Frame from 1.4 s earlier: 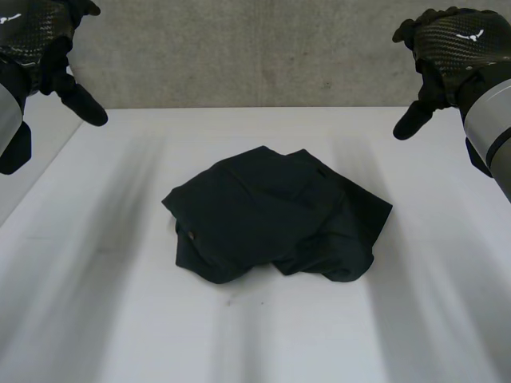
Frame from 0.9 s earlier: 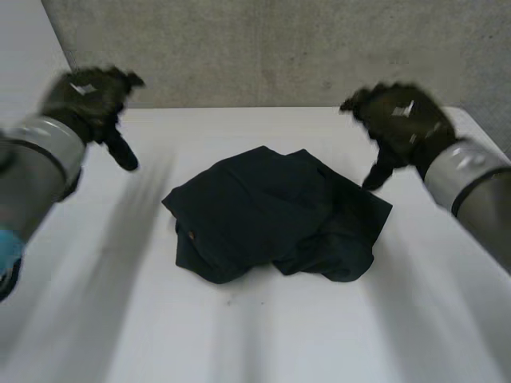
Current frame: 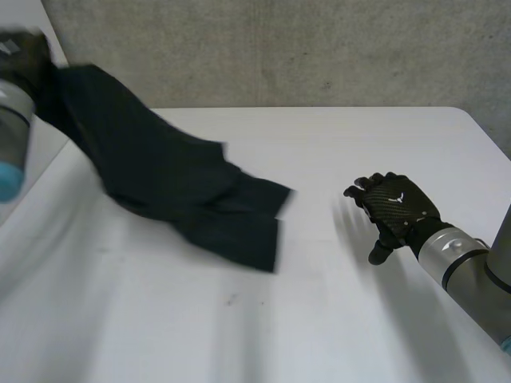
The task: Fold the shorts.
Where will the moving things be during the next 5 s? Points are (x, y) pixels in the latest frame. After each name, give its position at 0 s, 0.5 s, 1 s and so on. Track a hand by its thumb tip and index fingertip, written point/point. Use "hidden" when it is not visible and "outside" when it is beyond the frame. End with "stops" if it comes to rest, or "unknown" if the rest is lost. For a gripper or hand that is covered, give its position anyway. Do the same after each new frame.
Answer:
dark shorts: (165, 172) (190, 187) (215, 202) (230, 211) (236, 195) (190, 239) (201, 249) (212, 258) (204, 246) (192, 230) (194, 217)
left robot hand: (50, 86)/(54, 73) (103, 161)/(107, 127) (156, 235)/(160, 180) (188, 281)/(183, 219) (181, 170)/(184, 155) (180, 149)/(189, 129) (160, 217)/(163, 144) (172, 248)/(177, 212) (173, 215)/(178, 173) (171, 166)/(177, 109) (167, 151)/(173, 98)
right robot hand: (374, 259)/(347, 193) (371, 241)/(337, 180) (369, 223)/(328, 166) (343, 225)/(297, 185) (321, 184)/(309, 167) (287, 201)/(273, 180) (303, 191)/(295, 173) (301, 199)/(291, 181) (302, 201)/(291, 183) (302, 202)/(292, 184) (306, 194)/(296, 175)

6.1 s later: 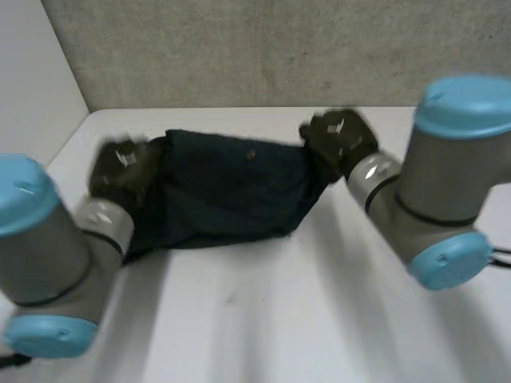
dark shorts: (221, 193) (230, 191) (240, 190) (261, 209) (266, 212) (258, 214) (249, 216) (243, 217) (244, 216) (258, 213) (275, 210)
left robot hand: (155, 169)/(160, 153) (136, 112)/(138, 95) (117, 54)/(117, 36) (159, 99)/(159, 31) (166, 222)/(189, 176) (157, 237)/(177, 200) (145, 221)/(156, 184) (145, 236)/(153, 198) (160, 300)/(177, 256) (180, 272)/(195, 235) (200, 221)/(210, 194)
right robot hand: (318, 162)/(305, 141) (335, 123)/(322, 103) (352, 85)/(339, 64) (352, 141)/(329, 90) (361, 260)/(329, 196) (362, 281)/(329, 219) (360, 274)/(328, 216) (358, 266)/(331, 216) (356, 254)/(338, 222) (365, 232)/(350, 207) (377, 209)/(364, 187)

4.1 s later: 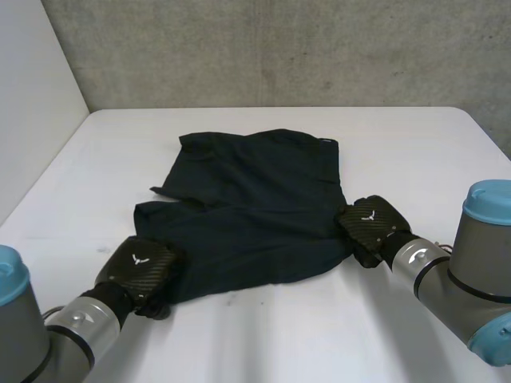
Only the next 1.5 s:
dark shorts: (244, 215) (261, 212) (278, 209) (295, 206)
left robot hand: (164, 313)/(182, 267) (184, 262)/(198, 227) (204, 211)/(213, 186) (224, 160)/(229, 145)
right robot hand: (356, 251)/(339, 223) (368, 228)/(353, 203) (379, 204)/(367, 183) (390, 180)/(381, 164)

